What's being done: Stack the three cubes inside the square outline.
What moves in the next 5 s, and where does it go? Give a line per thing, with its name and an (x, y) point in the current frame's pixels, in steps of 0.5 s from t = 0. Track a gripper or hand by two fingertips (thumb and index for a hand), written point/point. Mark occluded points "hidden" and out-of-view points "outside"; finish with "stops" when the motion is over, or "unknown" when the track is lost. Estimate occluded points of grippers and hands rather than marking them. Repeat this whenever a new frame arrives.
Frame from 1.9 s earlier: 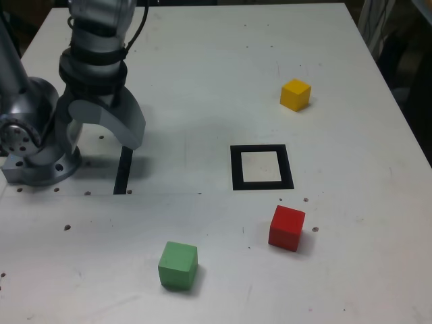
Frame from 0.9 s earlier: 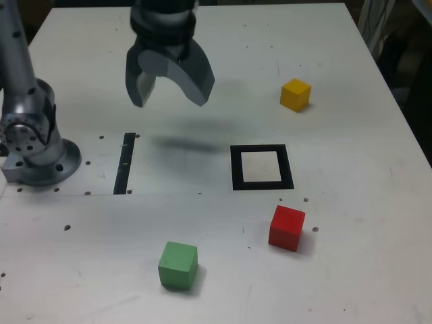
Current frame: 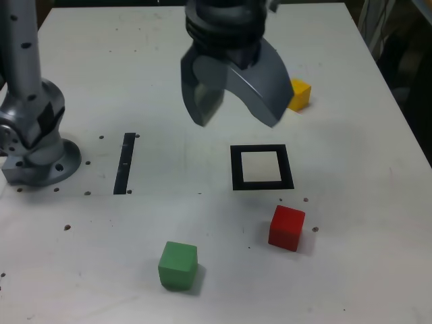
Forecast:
red cube: (287, 229) (287, 229) (287, 229) (287, 229) (282, 226) (274, 183) (265, 160) (260, 156) (261, 156) (261, 158) (263, 159)
gripper: (278, 139)/(213, 115) (313, 217)/(245, 184) (308, 245)/(249, 213) (295, 246)/(264, 231) (287, 242)/(267, 233) (276, 199)/(259, 192) (267, 169)/(251, 164) (263, 168)/(248, 164) (266, 169)/(249, 164) (267, 170)/(249, 166) (302, 178)/(247, 163)

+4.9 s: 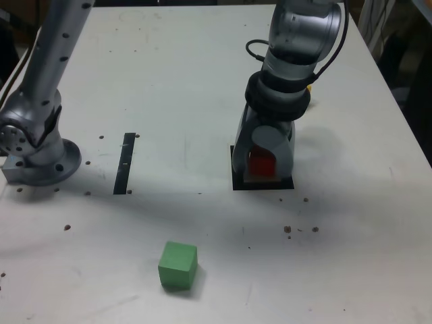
yellow cube: (296, 95) (296, 95) (296, 95) (296, 95) (296, 95) (296, 95) (296, 95) (294, 95) (293, 95) (291, 95) (286, 94)
gripper: (297, 178)/(247, 165) (305, 173)/(248, 158) (287, 148)/(229, 128) (282, 125)/(226, 100) (308, 80)/(260, 55) (320, 93)/(279, 66) (314, 111)/(276, 84) (310, 116)/(277, 92) (302, 109)/(285, 98) (293, 103)/(286, 99) (287, 87)/(283, 85)

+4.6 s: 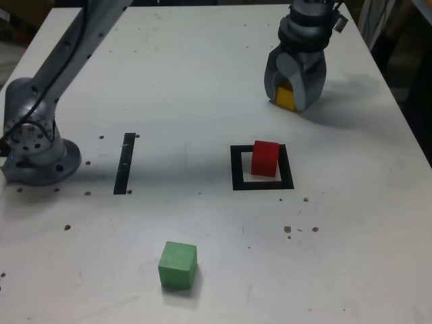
red cube: (265, 159) (265, 159) (265, 159) (265, 159) (265, 159) (265, 159) (265, 159) (248, 164) (196, 180) stops
yellow cube: (291, 95) (285, 93) (278, 91) (266, 107) (261, 111) (260, 118) (260, 125) (262, 132) (275, 144) (288, 154) (299, 162)
human hand: outside outside outside outside outside outside outside (217, 164)/(266, 157) (168, 174)/(223, 167) outside outside
gripper: (291, 101)/(286, 98) (289, 85)/(284, 83) (277, 97)/(271, 95) (263, 113)/(257, 111) (258, 119)/(251, 117) (254, 128)/(247, 126) (255, 137)/(248, 135) (255, 138)/(249, 136) (268, 151)/(260, 149) (287, 162)/(277, 159) (336, 175)/(279, 157)

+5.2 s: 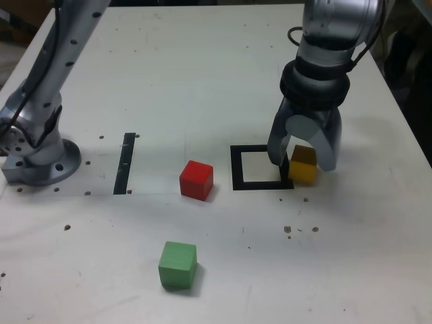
red cube: (196, 180) (196, 180) (196, 180) (196, 180) (196, 180) (196, 180) (196, 180) (196, 175) (212, 158) (238, 133) (250, 139)
gripper: (344, 174)/(284, 155) (324, 142)/(262, 123) (239, 123)/(178, 102) (204, 158)/(141, 135) (219, 191)/(160, 168) (220, 206)/(174, 185) (199, 196)/(178, 187) (194, 194)/(181, 187) (217, 166)/(205, 162) (240, 136)/(229, 135) (244, 151)/(233, 149)

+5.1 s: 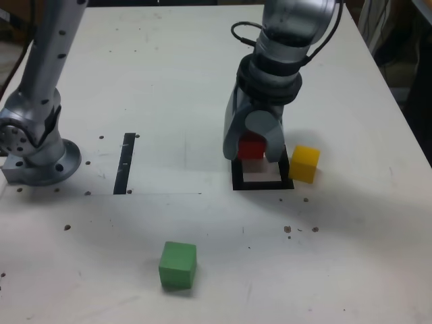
red cube: (252, 142) (259, 151) (261, 154) (263, 157) (264, 160) (265, 162) (265, 162) (265, 162) (263, 162) (258, 160) (257, 160)
gripper: (249, 154)/(237, 152) (256, 163)/(245, 160) (258, 166)/(247, 163) (262, 169)/(247, 165) (291, 176)/(247, 164) (296, 163)/(240, 147) (333, 130)/(268, 117) (350, 156)/(287, 140) (345, 173)/(289, 155) (324, 176)/(285, 163) (330, 183)/(286, 167)

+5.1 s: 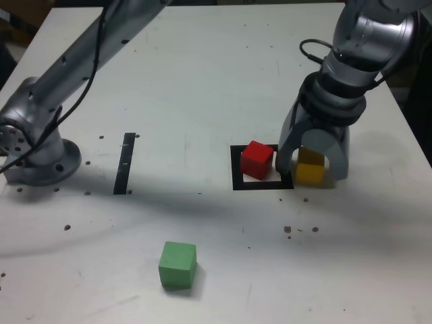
yellow cube: (311, 165) (310, 165) (307, 152) (289, 126) (262, 122) (255, 128) (258, 140) (258, 143) (260, 144) (280, 129) (304, 110)
gripper: (326, 179)/(289, 167) (311, 171)/(295, 167) (307, 169)/(298, 167) (286, 125)/(277, 121) (262, 125)/(253, 121) (254, 134)/(244, 129) (261, 148)/(248, 142) (298, 165)/(243, 138) (260, 162)/(201, 132) (201, 236)/(128, 205) (213, 276)/(142, 250)

